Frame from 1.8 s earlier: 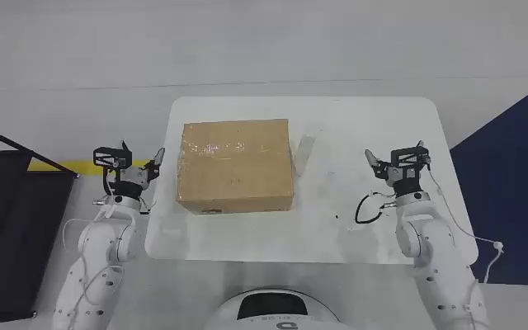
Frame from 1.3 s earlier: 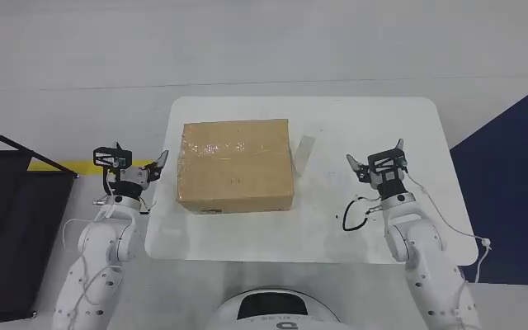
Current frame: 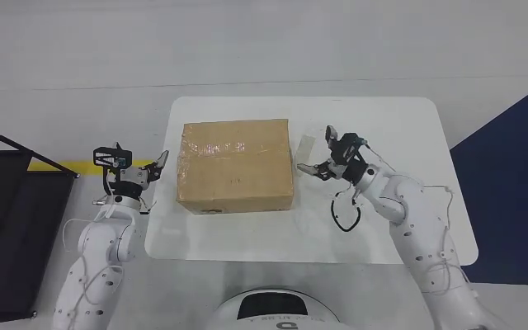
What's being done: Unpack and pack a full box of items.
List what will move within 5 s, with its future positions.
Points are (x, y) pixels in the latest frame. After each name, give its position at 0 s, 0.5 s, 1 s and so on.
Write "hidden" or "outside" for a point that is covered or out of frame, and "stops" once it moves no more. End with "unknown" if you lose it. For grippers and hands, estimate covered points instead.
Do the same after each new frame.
cardboard box: (236, 167) (236, 167) (234, 170) (230, 175) (230, 175) (230, 176) (228, 178) stops
strip of packing tape: (304, 155) (303, 155) (302, 163) (302, 176) (302, 176) (302, 176) (300, 175) stops
robot's left gripper: (141, 152) (141, 152) (141, 152) (141, 152) (119, 151) (109, 151) (148, 152) (168, 165) (152, 179) (123, 163) (131, 159)
robot's right gripper: (313, 149) (304, 143) (294, 163) (277, 195) (280, 227) (281, 243) (278, 232) (289, 195) (287, 173) (287, 159) (286, 158)

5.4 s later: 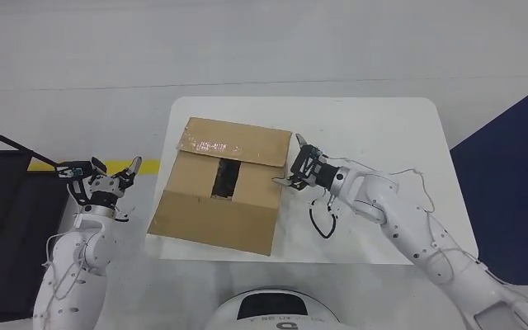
cardboard box: (227, 181) (229, 180) (235, 178) (237, 177) (237, 177) (237, 173) (238, 166) stops
strip of packing tape: (297, 173) (302, 169) (310, 161) stops
robot's right gripper: (286, 160) (295, 144) (311, 118) (299, 103) (282, 141) (304, 111) (296, 87) (258, 79) (253, 81) (234, 116) (223, 150)

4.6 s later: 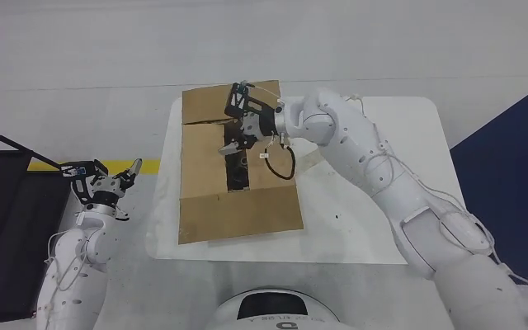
clear plastic bottle: hidden hidden hidden (210, 176) (210, 176) (210, 176) (216, 170) stops
robot's left gripper: (118, 164) (118, 164) (118, 164) (118, 164) (141, 162) (162, 155) (170, 142) (93, 136) (94, 137) (131, 150) (153, 153)
robot's right gripper: (228, 131) (225, 152) (214, 157) (185, 154) (169, 165) (169, 157) (174, 144) (163, 166) (164, 163) (191, 113) (249, 107)

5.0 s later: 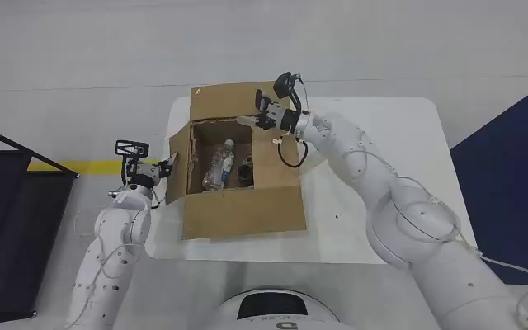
strip of packing tape: (314, 159) (314, 159) (318, 159) (324, 158) stops
clear plastic bottle: (219, 168) (219, 168) (225, 170) (237, 173) hidden hidden hidden (237, 173) stops
robot's left gripper: (153, 153) (141, 132) (197, 149) (230, 145) (217, 141) (243, 153) (276, 137) (279, 135) (248, 132) (228, 122) (228, 145)
robot's right gripper: (249, 107) (253, 108) (306, 113) (299, 126) (320, 128) (326, 129) (340, 127) (339, 127) (342, 123) (343, 146) (327, 149)

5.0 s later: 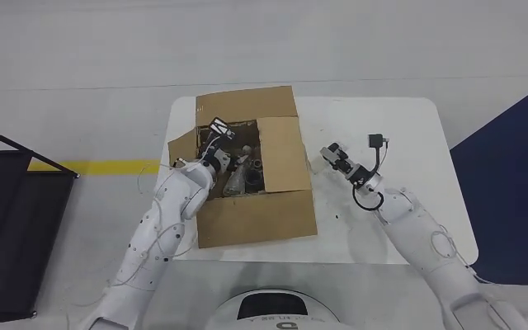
white spray bottle: hidden hidden (291, 175) (292, 174) (292, 173) (292, 170) (291, 167) (290, 165) stops
robot's left gripper: (228, 145) (255, 147) (276, 148) (285, 155) (285, 154) (283, 151) (262, 143) (223, 125) (176, 125) (167, 132) (161, 145)
robot's right gripper: (327, 149) (321, 157) (327, 160) (322, 171) (325, 179) (329, 167) (338, 168) (358, 169) (380, 147) (361, 132) (316, 115)

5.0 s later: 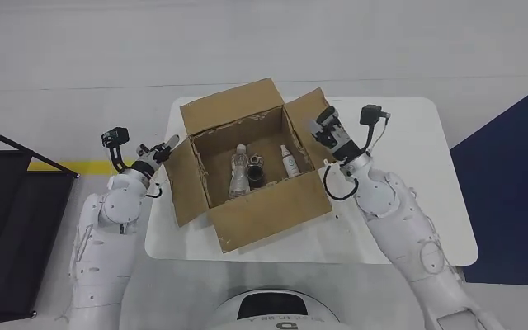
cardboard box: (254, 162) (254, 162) (255, 162) (262, 162) (272, 161) stops
clear plastic bottle: (239, 173) (239, 173) (240, 173) (245, 171) (254, 168) stops
black cylindrical part: (256, 176) (256, 176) (257, 176) (263, 176) (271, 176) stops
small metal fitting: (256, 161) (256, 161) (257, 161) (266, 161) (278, 163) stops
white spray bottle: (290, 163) (290, 163) (291, 164) (299, 168) (308, 175) stops
robot's left gripper: (161, 145) (170, 144) (176, 135) (189, 128) (209, 116) (175, 117) (163, 129) stops
robot's right gripper: (316, 115) (318, 107) (321, 116) (326, 124) (364, 135) (334, 130) (291, 138) (282, 147) (280, 159) (276, 164) (281, 166)

